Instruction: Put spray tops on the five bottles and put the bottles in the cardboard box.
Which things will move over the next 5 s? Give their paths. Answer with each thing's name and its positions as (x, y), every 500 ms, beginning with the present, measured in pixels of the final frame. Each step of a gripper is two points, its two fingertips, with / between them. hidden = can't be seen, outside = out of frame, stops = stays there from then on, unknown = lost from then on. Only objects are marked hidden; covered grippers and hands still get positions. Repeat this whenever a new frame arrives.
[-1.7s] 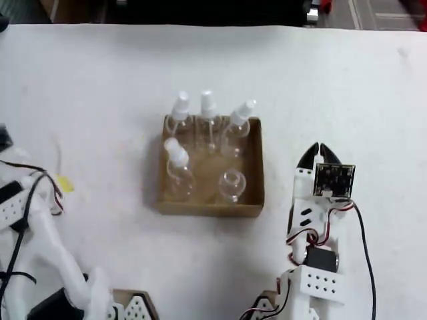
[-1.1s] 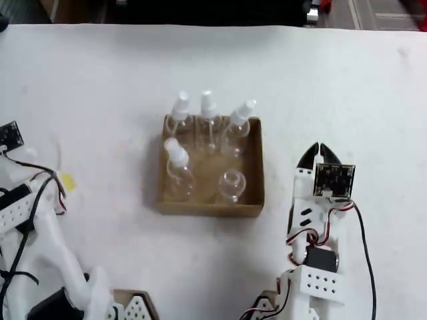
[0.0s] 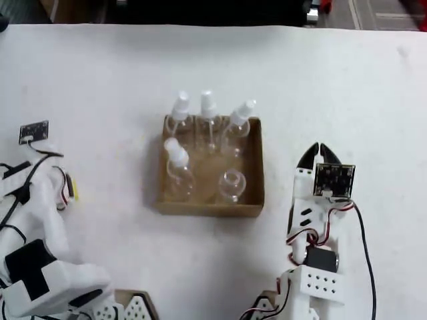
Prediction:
white spray top with tube: (63, 179) hidden hidden hidden (66, 189) (66, 189) (66, 189) (66, 189) (66, 189) (66, 193) (47, 182)
left gripper: (44, 177)/(72, 180) (41, 166)/(60, 169) (42, 161)/(57, 167) (45, 158)/(57, 167) (48, 155)/(57, 167) (51, 164)/(66, 168) (53, 173)/(73, 170) (53, 180)/(73, 174) (53, 186)/(72, 179) (54, 195)/(69, 187) (37, 180)/(46, 175)
right gripper: (317, 143)/(322, 143) (317, 143)/(322, 143) (317, 143)/(322, 143) (317, 143)/(322, 143) (317, 143)/(322, 143) (314, 142)/(319, 143) (311, 142)/(317, 143) (308, 143)/(313, 144) (304, 144)/(309, 144) stops

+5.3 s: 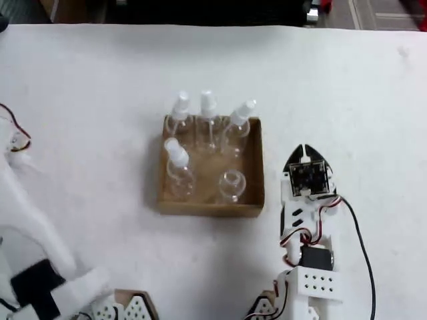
white spray top with tube: (20, 157) (41, 120) (87, 130) (128, 161) (136, 172) (142, 176) (155, 174) (174, 167) (192, 161) (185, 164) (179, 167)
left gripper: (8, 147)/(17, 145) (24, 92)/(39, 91) (73, 121)/(102, 119) (115, 138)/(140, 147) (129, 150)/(150, 162) (136, 154)/(157, 168) (149, 152)/(170, 165) (166, 144)/(187, 156) (183, 137)/(204, 147) (175, 142)/(197, 152) (167, 147)/(191, 157)
right gripper: (302, 145)/(306, 145) (302, 145)/(306, 145) (301, 145)/(306, 145) (299, 144)/(304, 144) (299, 144)/(304, 144) (311, 137)/(316, 137) (299, 140)/(313, 134) (267, 153)/(295, 137) (234, 165)/(276, 140) (211, 181)/(247, 151) (189, 197)/(218, 162)

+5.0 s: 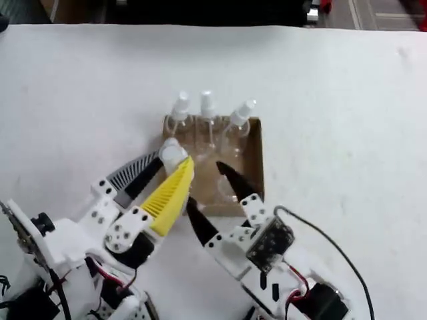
white spray top with tube: (179, 167) (179, 169) (182, 169) (185, 168) (191, 166) (197, 163) (193, 160) (205, 151) (216, 144) (215, 141) (218, 144)
left gripper: (167, 147)/(191, 157) (167, 147)/(191, 156) (171, 149)/(194, 157) (171, 147)/(195, 155) (175, 147)/(197, 155) (181, 146)/(200, 156) (177, 142)/(195, 154) (191, 133)/(212, 144) (205, 125)/(227, 137) (209, 122)/(229, 135) (213, 126)/(231, 138)
right gripper: (189, 197)/(218, 162) (232, 165)/(273, 141) (194, 208)/(225, 171) (194, 194)/(209, 175) (207, 180)/(213, 173) (227, 170)/(239, 159) (291, 149)/(338, 143) (317, 135)/(371, 140) (321, 132)/(373, 139) stops

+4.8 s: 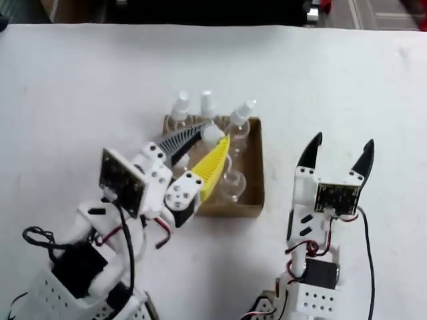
white spray top with tube: (216, 141) (221, 147) (225, 155) (232, 162) (235, 167) (235, 170) stops
left gripper: (210, 123)/(230, 135) (217, 130)/(234, 142) (223, 139)/(239, 148) (232, 146)/(246, 156) (236, 153)/(252, 163) (234, 147)/(256, 159) (202, 118)/(230, 129) (138, 111)/(159, 117) (82, 127)/(87, 129) (50, 156)/(55, 158) (19, 186)/(25, 188)
right gripper: (321, 132)/(372, 139) (319, 132)/(371, 138) (319, 132)/(370, 138) (318, 131)/(370, 138) (318, 131)/(370, 138) (318, 131)/(370, 138) (318, 131)/(370, 138) (318, 131)/(359, 136) (318, 131)/(338, 132) (316, 133)/(321, 134) (309, 138)/(316, 137)

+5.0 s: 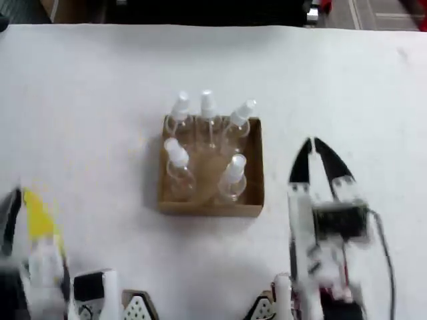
left gripper: (19, 186)/(25, 188) (30, 198)/(36, 200) (58, 187)/(64, 189) (90, 177)/(96, 178) (104, 179)/(110, 180) (105, 188)/(111, 190) (108, 189)/(113, 191) (113, 196)/(119, 198) (123, 203)/(129, 205) stops
right gripper: (309, 138)/(316, 137) (343, 237)/(352, 236) (344, 247)/(353, 246) (311, 184)/(318, 184) (276, 165)/(281, 166) (273, 171)/(277, 171) (272, 173)/(276, 173) (272, 173)/(276, 173) (272, 176)/(276, 176) (271, 178)/(276, 179) (271, 183)/(276, 183)

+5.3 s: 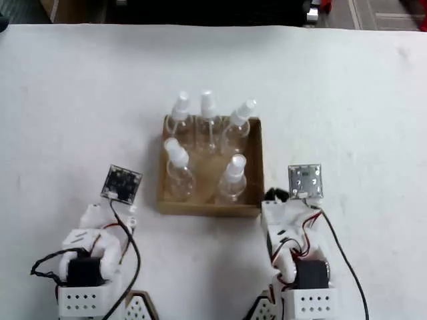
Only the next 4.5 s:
left gripper: (120, 201)/(125, 203) (121, 205)/(126, 207) (121, 208)/(126, 210) stops
right gripper: (272, 188)/(277, 189) (273, 207)/(278, 207) (273, 214)/(277, 215) (273, 221)/(277, 221) (274, 221)/(279, 221) stops

